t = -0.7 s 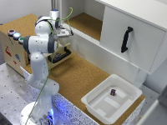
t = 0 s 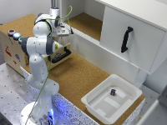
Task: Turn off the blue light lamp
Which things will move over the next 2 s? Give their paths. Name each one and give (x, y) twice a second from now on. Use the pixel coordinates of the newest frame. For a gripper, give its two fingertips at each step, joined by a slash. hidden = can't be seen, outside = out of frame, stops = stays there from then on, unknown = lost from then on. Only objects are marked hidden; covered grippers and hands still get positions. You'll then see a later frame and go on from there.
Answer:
gripper: (60, 40)/(52, 40) (61, 39)/(52, 40) (60, 37)/(51, 38) (52, 27)/(42, 29) (36, 25)/(26, 27)

